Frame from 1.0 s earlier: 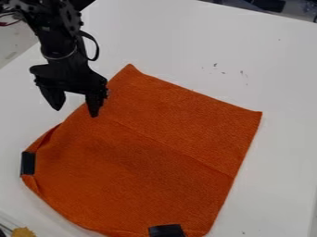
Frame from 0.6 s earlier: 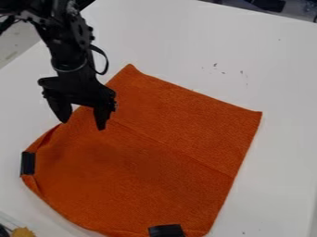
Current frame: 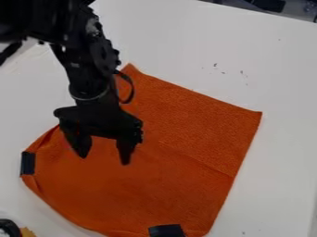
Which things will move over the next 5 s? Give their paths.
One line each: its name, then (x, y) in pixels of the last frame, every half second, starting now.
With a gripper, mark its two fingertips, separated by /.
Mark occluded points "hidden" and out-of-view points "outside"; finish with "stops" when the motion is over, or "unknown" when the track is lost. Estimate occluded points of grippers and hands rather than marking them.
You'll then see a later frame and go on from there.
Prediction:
orange cloth with black tape: (143, 155) (143, 155) (143, 155) (143, 154) (145, 154) (143, 155) (142, 156) (142, 156) (144, 155) (141, 152) (133, 141)
black robot gripper: (83, 158)/(125, 165) (102, 211)/(147, 221) (127, 212)/(167, 219) (136, 199)/(159, 202) (140, 196)/(161, 199) (131, 202)/(169, 215) (132, 213)/(177, 229) (145, 228)/(183, 235) (157, 225)/(177, 231) (160, 216)/(170, 218) (137, 174)/(146, 176)

